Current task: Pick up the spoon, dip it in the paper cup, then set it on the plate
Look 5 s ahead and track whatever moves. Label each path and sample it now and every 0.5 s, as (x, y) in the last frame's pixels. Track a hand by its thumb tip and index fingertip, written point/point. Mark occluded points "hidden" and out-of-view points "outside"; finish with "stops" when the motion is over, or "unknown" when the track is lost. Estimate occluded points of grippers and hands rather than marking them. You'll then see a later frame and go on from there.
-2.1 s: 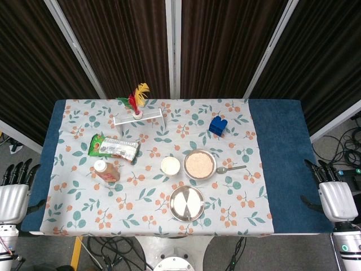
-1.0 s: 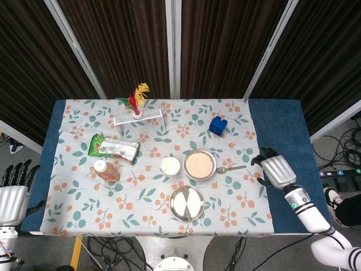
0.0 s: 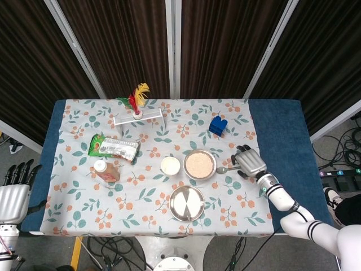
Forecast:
metal spoon: (230, 169) (230, 169) (233, 167) (231, 162) (219, 156) (208, 157) (202, 160) (207, 160) (204, 155) (186, 156) (179, 155)
right robot hand: (238, 172)/(234, 164) (236, 172)/(234, 166) (238, 169)/(236, 165) (237, 164)/(234, 159) (223, 158)/(219, 152) (210, 158)/(206, 153) (205, 161)/(201, 155) (211, 160)/(207, 155) (209, 156)/(204, 151) (190, 157)/(184, 152) (182, 154)/(178, 148)

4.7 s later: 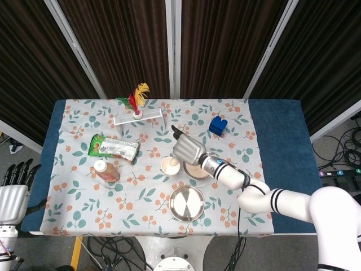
metal spoon: (180, 156) (178, 154) (177, 154) (177, 151) (178, 153) (174, 152) (172, 155) (178, 155) (186, 165) (193, 187) (190, 200)
right robot hand: (183, 157)/(178, 152) (181, 152)/(178, 145) (181, 150)/(178, 145) (181, 147)/(178, 142) (182, 150)/(180, 144) (178, 148)/(176, 144) (178, 150)/(175, 147) (180, 154)/(175, 151) (188, 167)/(182, 162) (195, 188)/(190, 180) (192, 198)/(187, 190)

